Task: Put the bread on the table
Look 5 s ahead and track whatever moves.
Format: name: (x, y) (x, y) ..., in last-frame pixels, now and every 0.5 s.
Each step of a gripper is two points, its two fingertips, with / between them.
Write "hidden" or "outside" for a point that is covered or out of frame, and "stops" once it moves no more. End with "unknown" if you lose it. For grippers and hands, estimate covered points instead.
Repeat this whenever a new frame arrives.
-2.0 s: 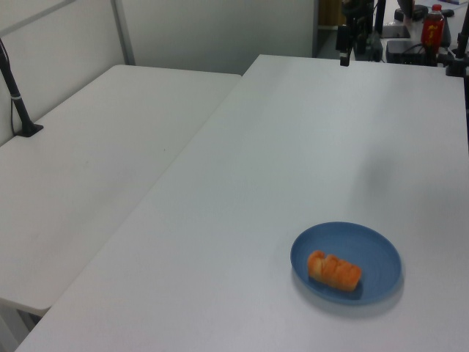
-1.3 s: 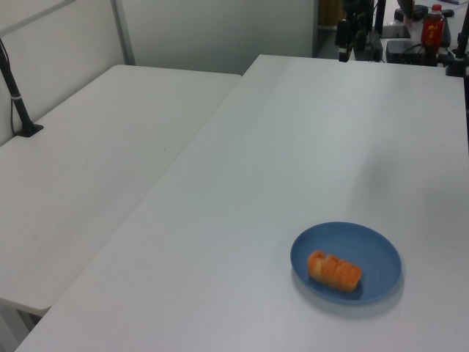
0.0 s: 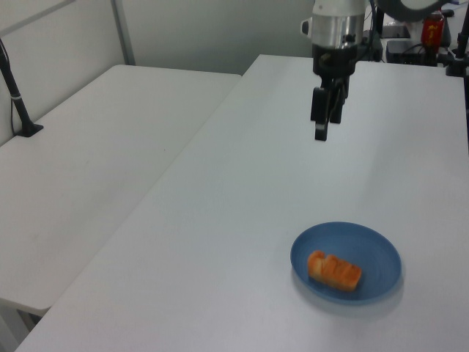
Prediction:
gripper: (334, 123)/(321, 138) (327, 170)/(315, 190) (328, 208)/(316, 232) (333, 228)/(320, 253) (332, 233)/(318, 258) (331, 237)/(317, 263) (331, 240)/(317, 266) (333, 244)/(320, 270) (341, 255)/(331, 278) (329, 265)/(324, 276) (324, 265)/(322, 270)

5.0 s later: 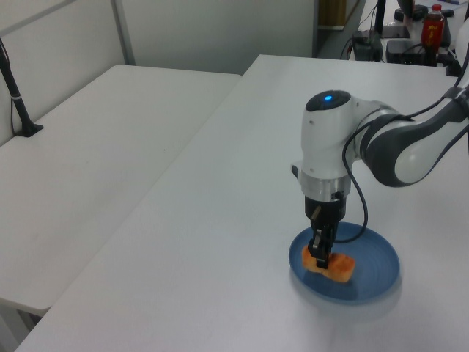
golden bread roll: (328, 264) (331, 213) (341, 156) (348, 123) (359, 120) (364, 133) (365, 137) (366, 139) (366, 143) (364, 147) (362, 151)
gripper: (324, 263)/(322, 268) (326, 217)/(324, 221) (336, 158)/(335, 160) (346, 124)/(345, 126) (356, 122)/(355, 123) (362, 134)/(361, 136) (362, 139)/(362, 141) (363, 140)/(362, 142) (363, 143)/(362, 145) (363, 141)/(361, 152) (361, 137)/(358, 153)

